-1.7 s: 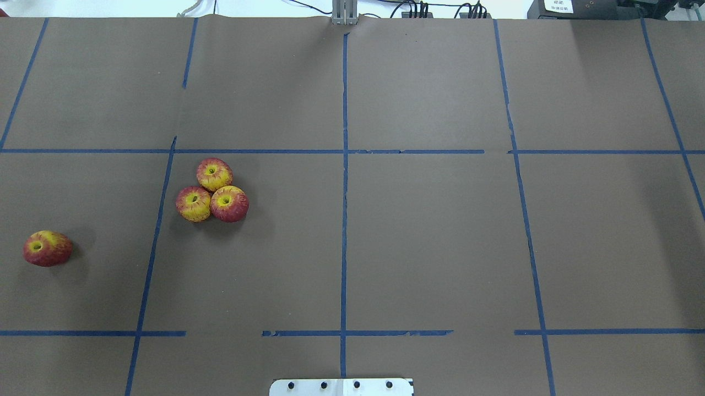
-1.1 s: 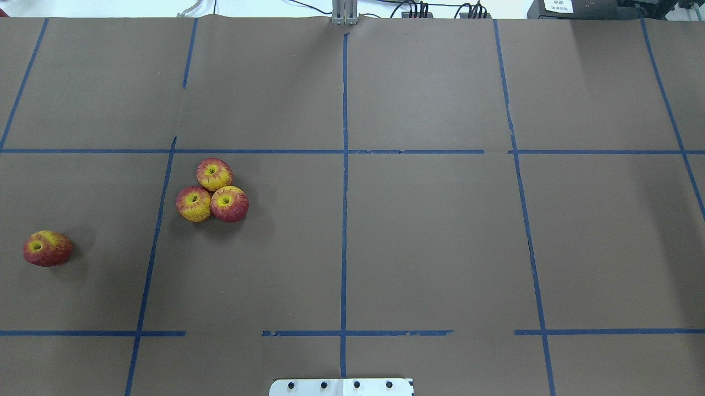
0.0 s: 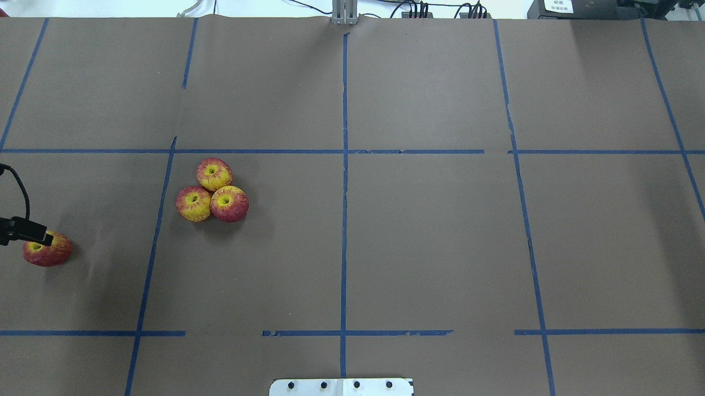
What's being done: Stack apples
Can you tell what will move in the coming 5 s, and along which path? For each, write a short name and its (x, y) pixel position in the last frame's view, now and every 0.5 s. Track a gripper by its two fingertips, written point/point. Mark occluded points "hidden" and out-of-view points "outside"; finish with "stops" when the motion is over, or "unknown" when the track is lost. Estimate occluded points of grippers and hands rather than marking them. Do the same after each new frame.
red-yellow apple: (47, 249) (47, 249) (47, 249) (76, 233) (135, 201) (181, 192) (198, 189) stops
robot's left gripper: (7, 238)/(47, 239) (18, 244)/(57, 247) (31, 245)/(68, 248) (47, 240)/(76, 243) (122, 199)/(153, 198) (176, 193)/(208, 190) (187, 189)/(219, 187) (188, 191)/(220, 189) (188, 192)/(222, 190) (180, 188)/(222, 186) (152, 161)/(198, 158)

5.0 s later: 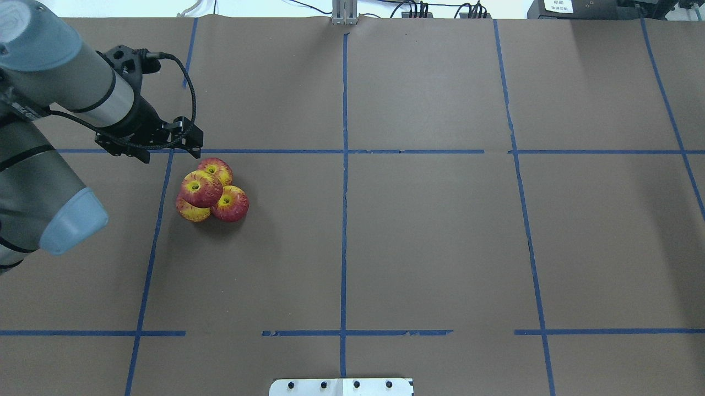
robot's left gripper: (149, 160)/(196, 157) (51, 147)/(100, 151) outside outside outside outside outside outside outside outside outside

